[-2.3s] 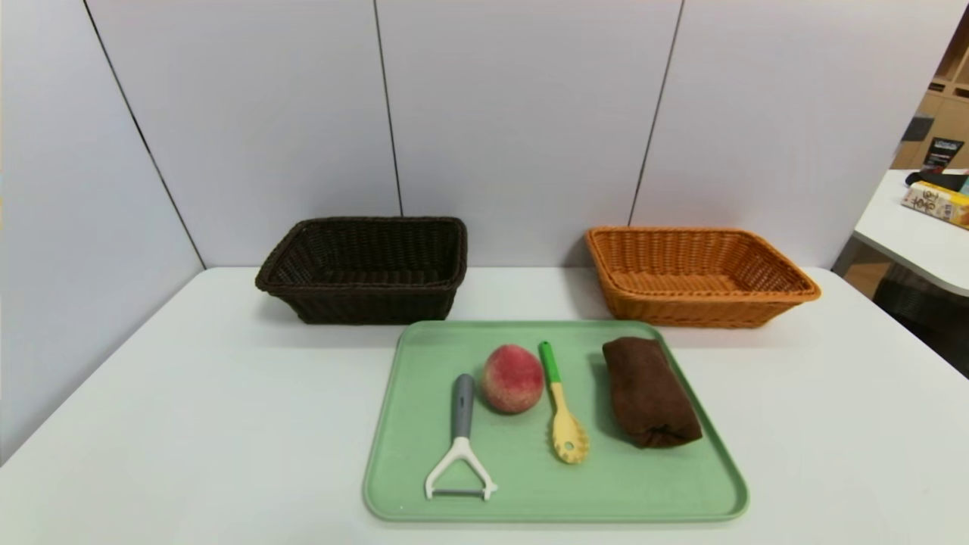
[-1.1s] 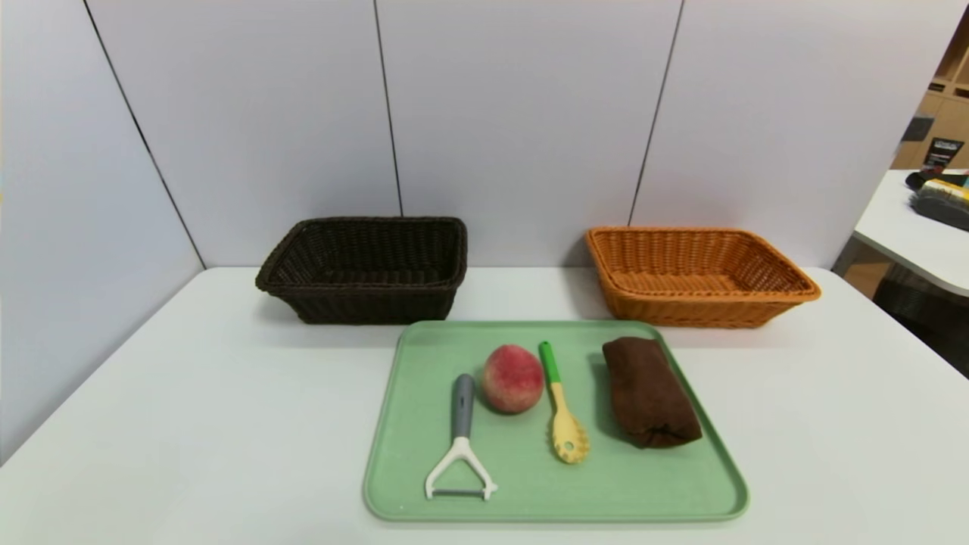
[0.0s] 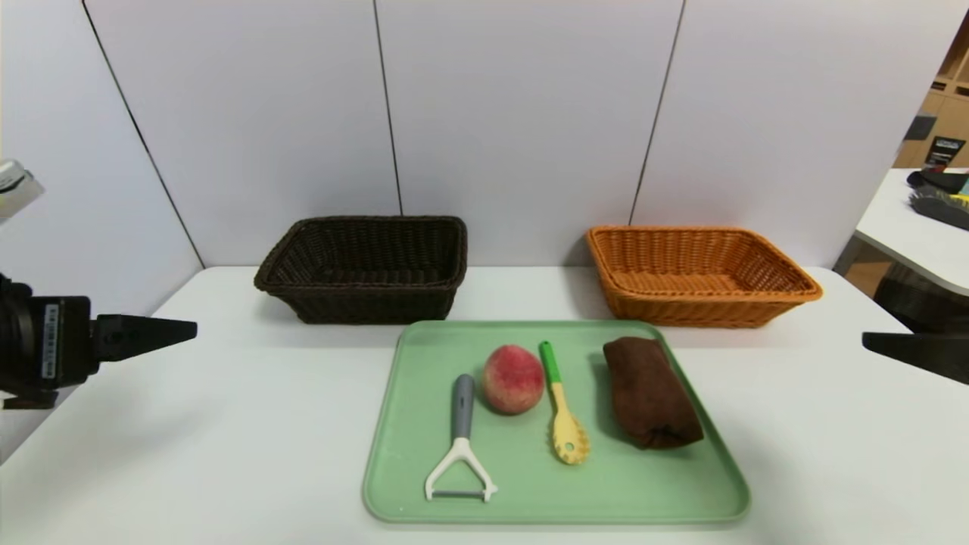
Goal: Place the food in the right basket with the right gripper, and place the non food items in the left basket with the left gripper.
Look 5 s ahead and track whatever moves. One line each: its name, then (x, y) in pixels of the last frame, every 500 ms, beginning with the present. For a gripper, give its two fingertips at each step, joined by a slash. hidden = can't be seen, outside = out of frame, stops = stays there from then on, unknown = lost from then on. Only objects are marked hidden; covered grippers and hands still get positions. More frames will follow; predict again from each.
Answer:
left gripper: (197, 330)/(192, 327) (318, 284)/(307, 279) (451, 301)/(424, 294) (488, 356)/(447, 349) (498, 395)/(450, 388) (494, 407)/(447, 401) (492, 408)/(445, 403) (489, 407)/(442, 403) (489, 410)/(443, 405) (489, 413)/(443, 408) (478, 413)/(451, 411)
right gripper: (863, 341)/(918, 339) (759, 300)/(821, 276) (724, 300)/(784, 280) (721, 293)/(783, 276) (723, 292)/(784, 276) (730, 293)/(790, 278) (734, 295)/(794, 280) (737, 297)/(798, 281) stops

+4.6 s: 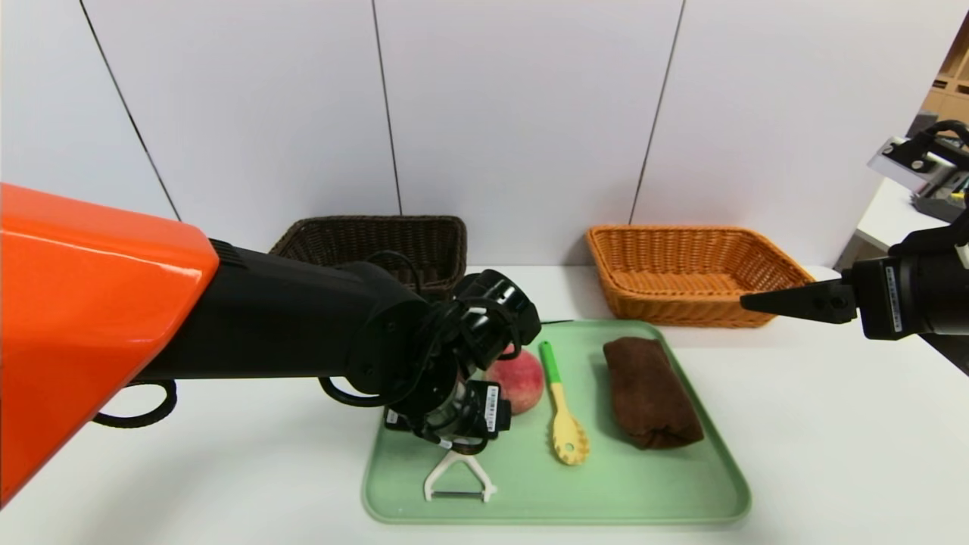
grey and white peeler: (460, 439) (460, 439) (455, 436) (426, 376) (369, 280) (335, 231) (344, 232) (352, 233) (360, 241) (372, 276) (372, 279)
left gripper: (489, 413)/(444, 409) (475, 413)/(453, 411) (468, 412)/(453, 411) (442, 354)/(427, 351) (385, 265)/(374, 260) (351, 223)/(342, 217) (356, 228)/(347, 221) (360, 233)/(353, 226) (365, 244)/(357, 236) (372, 256)/(354, 239) (405, 246)/(380, 230)
right gripper: (740, 301)/(801, 286) (741, 301)/(802, 286) (743, 300)/(803, 286) (747, 302)/(807, 288) (752, 308)/(814, 292) (748, 316)/(811, 297) (736, 324)/(796, 302) (725, 332)/(783, 306) (724, 342)/(781, 315) stops

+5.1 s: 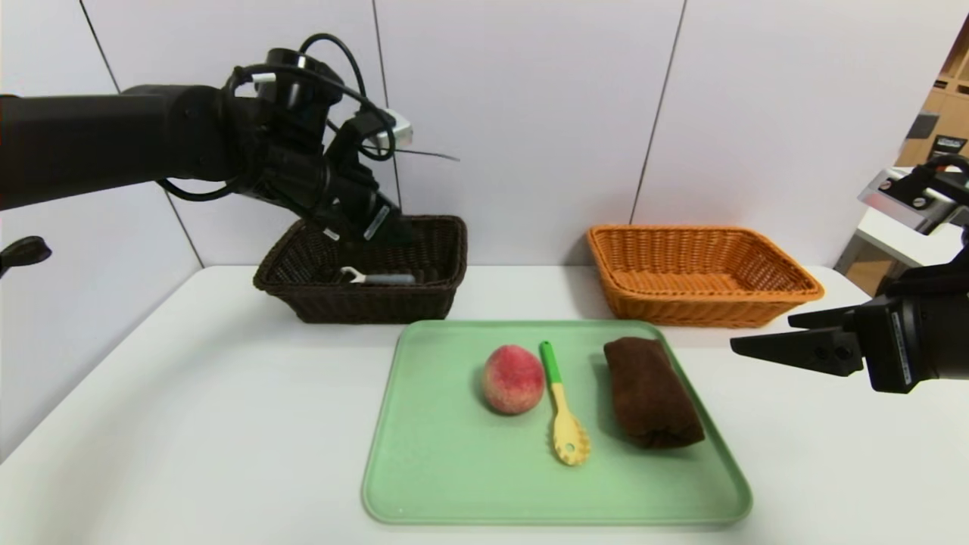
peach: (513, 378) (513, 378) (513, 378) (513, 378) (513, 378) (513, 378) (513, 378) (512, 371) (552, 286) (654, 223) (703, 227)
left gripper: (415, 242)/(388, 227) (481, 253)/(452, 239) (454, 321)/(421, 309) (406, 371)/(374, 356) (389, 388)/(359, 371) (386, 395)/(357, 378) (383, 403)/(354, 386) (383, 401)/(354, 384) (384, 399)/(355, 382) (391, 392)/(362, 377) (392, 395)/(363, 380)
right gripper: (730, 344)/(787, 319) (743, 346)/(804, 323) (737, 332)/(798, 313) (630, 325)/(680, 304) (544, 342)/(588, 320) (510, 372)/(555, 344) (477, 403)/(522, 368) (485, 392)/(522, 359) (523, 302)/(558, 276) (623, 232)/(654, 212) (673, 234)/(701, 216)

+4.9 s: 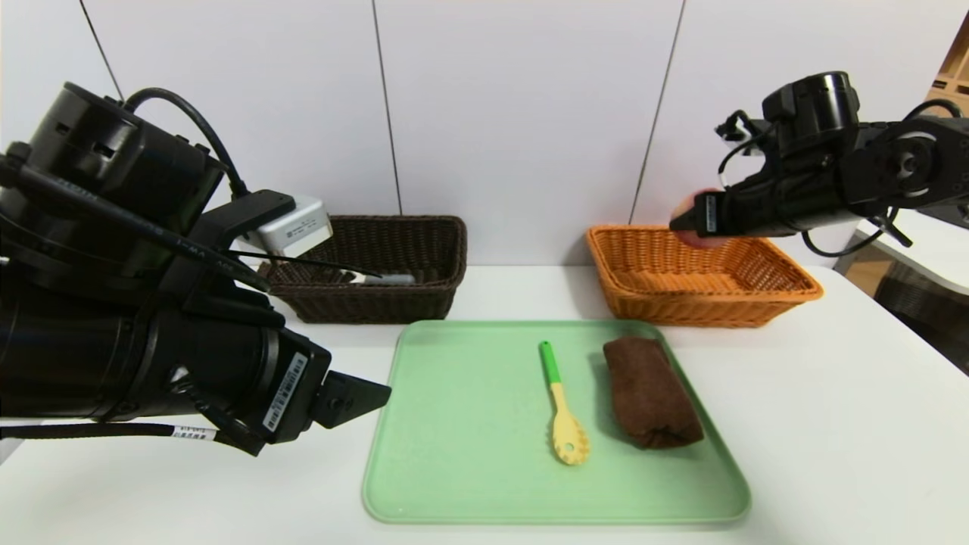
peach: (700, 218) (714, 251) (712, 259) (710, 265) stops
left gripper: (391, 394)/(362, 378) (395, 398)/(368, 383) (398, 396)/(370, 382) (400, 394)/(372, 380) (403, 392)/(374, 378) (462, 381)/(429, 368) (507, 383)/(470, 372) (547, 390)/(507, 379) (588, 396)/(545, 387) (584, 388)/(541, 382) (574, 383)/(533, 379)
right gripper: (669, 226)/(698, 207) (685, 255)/(711, 239) (697, 245)/(723, 229) (709, 231)/(736, 216) (721, 218)/(748, 203) (778, 261)/(825, 243) (793, 284)/(847, 267) (798, 302)/(856, 286) (803, 320)/(865, 305) stops

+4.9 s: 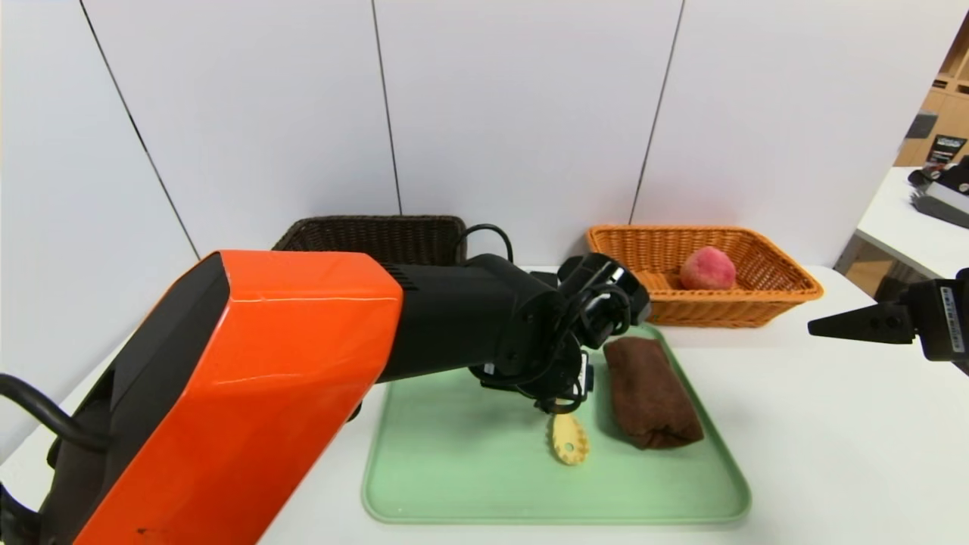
yellow pasta spoon with green handle: (562, 409) (562, 409) (552, 409) (541, 410) (528, 394) (479, 321) (356, 242) (338, 232) (348, 237) (354, 245) hidden
left gripper: (575, 381)/(535, 377) (570, 389)/(530, 384) (561, 390)/(532, 386) (552, 391)/(533, 388) (541, 374)/(530, 371) (497, 301)/(487, 296) (381, 232)/(372, 225) (359, 228)/(352, 221) (360, 236)/(354, 229) (364, 246)/(358, 239) (371, 249)/(355, 234)
right gripper: (807, 327)/(869, 310) (806, 327)/(868, 310) (809, 326)/(871, 310) (813, 325)/(875, 309) (818, 324)/(880, 308) (826, 323)/(888, 308) (826, 326)/(888, 311) (830, 329)/(893, 313) (840, 332)/(904, 317) (850, 335)/(915, 322) (851, 336)/(916, 322)

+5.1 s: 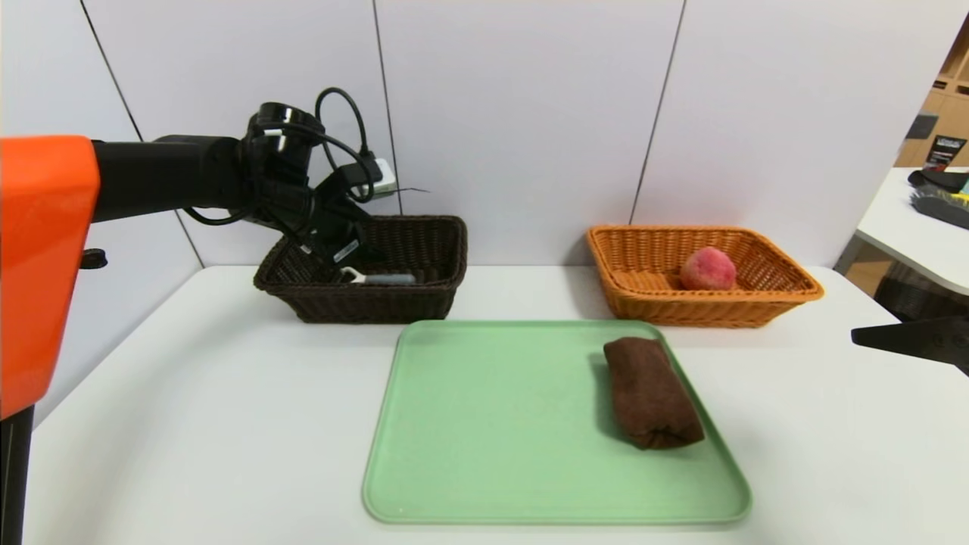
left gripper: (372, 250)/(354, 232) (462, 238)/(439, 225) (549, 274)/(516, 263) (634, 333)/(588, 324) (660, 374)/(611, 364) (674, 386)/(623, 377) (678, 389)/(626, 379) (677, 390)/(625, 380) (689, 383)/(623, 372) (689, 396)/(617, 388) (689, 409)/(616, 403)
right gripper: (851, 336)/(916, 322) (850, 336)/(915, 322) (853, 343)/(919, 331) (859, 354)/(925, 343) (860, 359)/(927, 349) (859, 364)/(927, 354) (858, 366)/(927, 355) (858, 365)/(927, 354) (861, 365)/(928, 356) (864, 367)/(932, 358) (868, 371)/(936, 362)

